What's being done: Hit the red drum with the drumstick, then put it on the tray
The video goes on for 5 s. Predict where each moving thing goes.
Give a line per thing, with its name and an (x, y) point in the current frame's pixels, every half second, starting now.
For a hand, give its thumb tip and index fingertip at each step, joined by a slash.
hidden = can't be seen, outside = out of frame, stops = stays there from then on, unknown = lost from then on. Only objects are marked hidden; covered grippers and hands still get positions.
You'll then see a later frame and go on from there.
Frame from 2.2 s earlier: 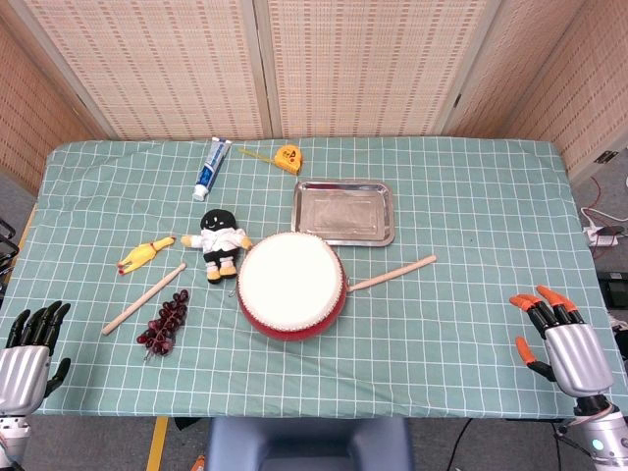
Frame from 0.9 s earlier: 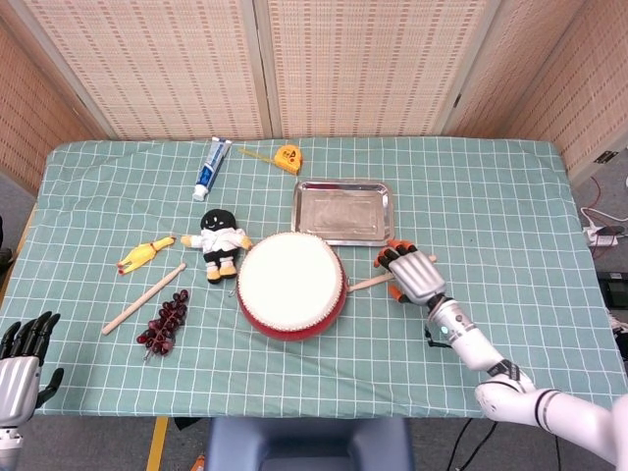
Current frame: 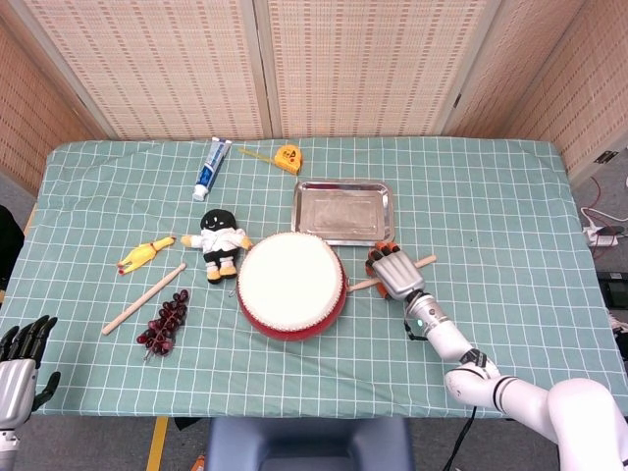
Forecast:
wooden drumstick: (392, 274) (389, 272) (389, 269) (395, 264) (411, 267) (427, 274) (429, 279) (419, 279) (402, 275) (405, 279) (394, 275)
right robot hand: (376, 284)/(368, 269) (374, 282)/(368, 269) (376, 277)/(374, 265) (394, 270)/(393, 256) (409, 269)/(401, 257) (409, 275)/(400, 263) (396, 283)/(391, 273) (381, 290)/(383, 284) (373, 291)/(384, 292) (376, 287)/(389, 293) (370, 280)/(385, 287)

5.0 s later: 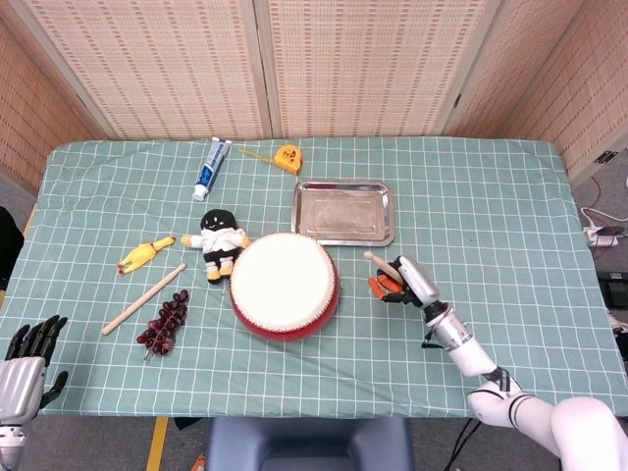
wooden drumstick: (394, 275) (356, 253) (343, 251) (344, 251) (346, 250) (351, 254) (348, 254) (346, 256) (348, 256) (349, 254) (354, 255)
right robot hand: (370, 280)/(385, 287) (355, 261)/(367, 267) (345, 258)/(355, 262) (346, 258)/(357, 262) (350, 258)/(361, 263) (353, 262)/(364, 266) (351, 262)/(362, 266) (347, 263)/(359, 268) (348, 262)/(360, 268) stops

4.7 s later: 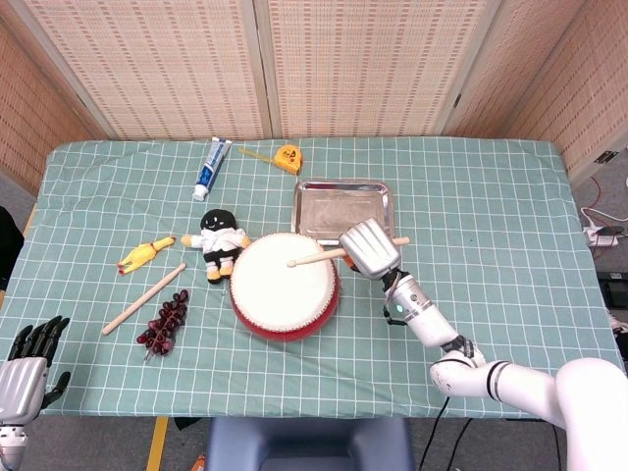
wooden drumstick: (348, 252) (357, 256) (349, 250) (351, 259) (345, 254) (347, 254) (351, 256) (355, 251) (358, 237) (359, 220) (357, 220)
right robot hand: (345, 257)/(359, 265) (357, 263)/(368, 268) (343, 254)/(359, 263) (350, 265)/(362, 270) (340, 259)/(355, 267) (343, 259)/(357, 267) (350, 262)/(363, 268) (352, 257)/(365, 263) (351, 242)/(364, 249) (353, 225)/(365, 231) (349, 225)/(358, 229)

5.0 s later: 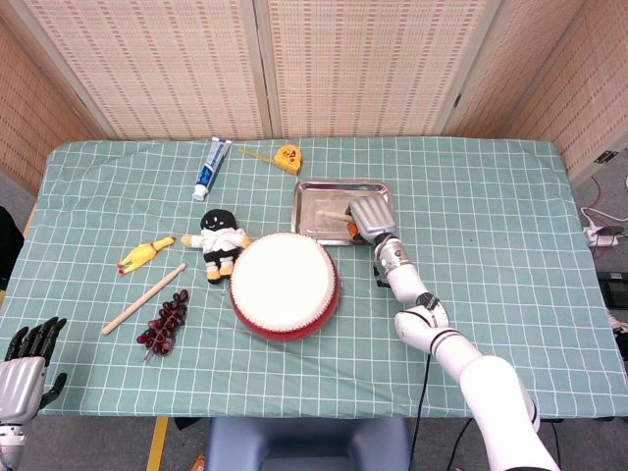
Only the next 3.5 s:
left robot hand: (64, 375)/(65, 320) (62, 376)/(64, 320) (63, 375)/(65, 321) (64, 375)/(66, 321) (62, 374)/(65, 320) (63, 368)/(66, 315) (65, 361)/(66, 307) (68, 356)/(69, 302)
right robot hand: (349, 225)/(358, 229) (345, 226)/(346, 215) (348, 232)/(342, 197) (351, 231)/(340, 177) (352, 226)/(343, 166) (373, 239)/(363, 179) (442, 281)/(440, 218) (481, 333)/(489, 266)

